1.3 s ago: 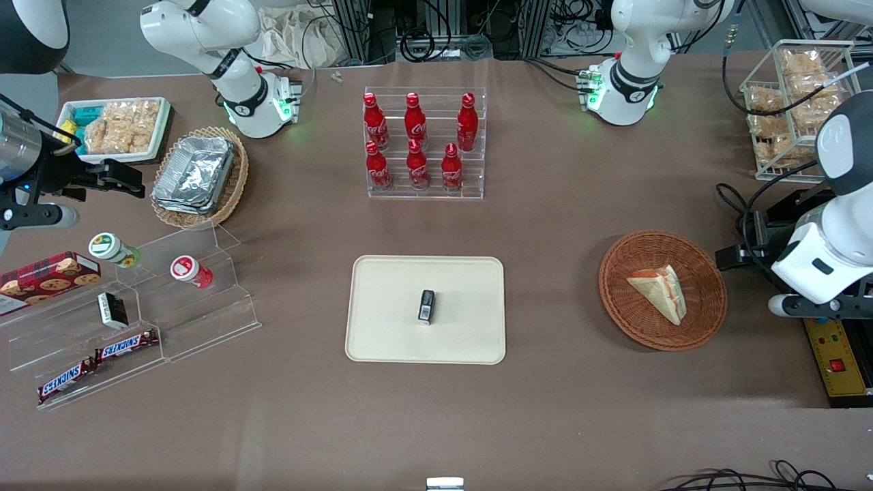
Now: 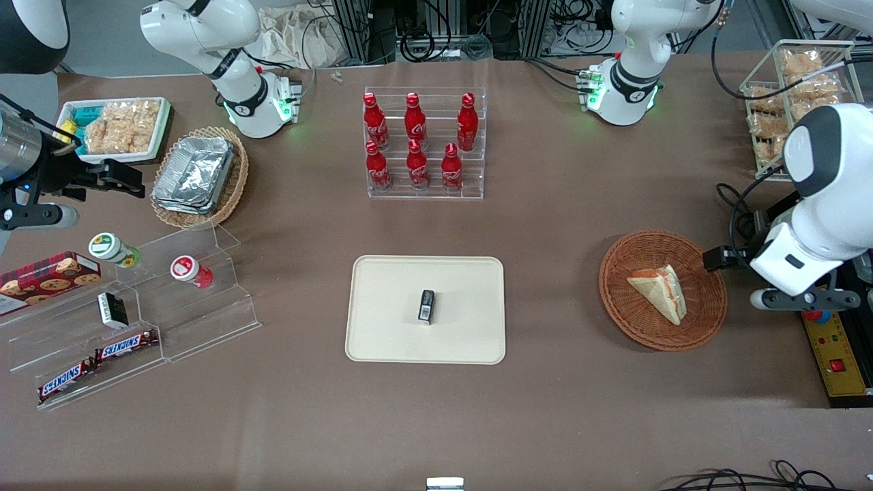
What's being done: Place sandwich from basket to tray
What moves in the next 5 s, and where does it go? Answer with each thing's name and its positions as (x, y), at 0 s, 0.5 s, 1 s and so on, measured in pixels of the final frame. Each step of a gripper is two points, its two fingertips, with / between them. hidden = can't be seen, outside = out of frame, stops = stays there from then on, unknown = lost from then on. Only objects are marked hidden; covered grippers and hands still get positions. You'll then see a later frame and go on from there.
wrapped triangular sandwich: (660, 292) (660, 292) (660, 292) (660, 292) (660, 292) (666, 282) (672, 269) (593, 278) (523, 289) (498, 301) (484, 300)
gripper: (708, 274)/(758, 273) (687, 262)/(732, 257) (668, 292)/(702, 274) (659, 299)/(688, 277) (655, 294)/(675, 277) (667, 284)/(673, 279) (671, 262)/(678, 258) (584, 251)/(594, 249) (517, 270)/(526, 271) (490, 288)/(496, 289) (485, 289)/(493, 290)

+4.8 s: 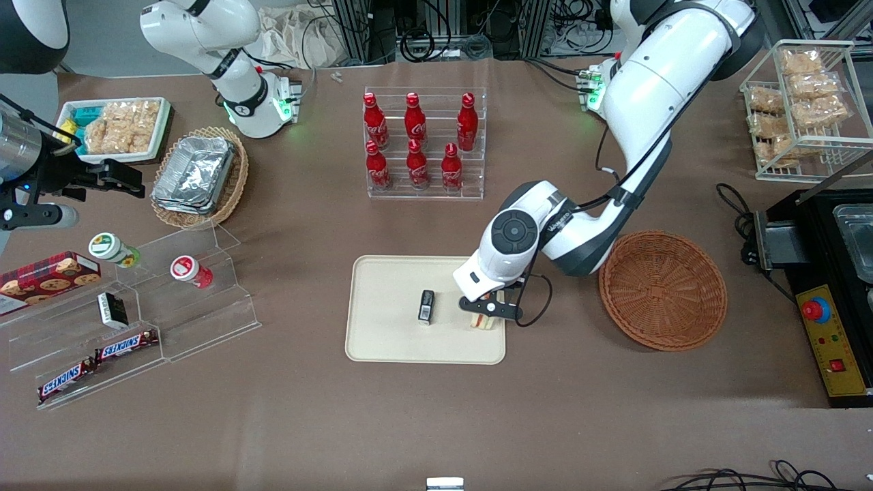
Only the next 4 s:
gripper: (485, 288)/(492, 290) (484, 290)/(494, 291) (480, 291)/(497, 293) (471, 291)/(508, 293) (512, 293)/(553, 289) (586, 268)/(635, 266) (635, 255)/(688, 249) (681, 259)/(736, 253) (714, 255)/(770, 252)

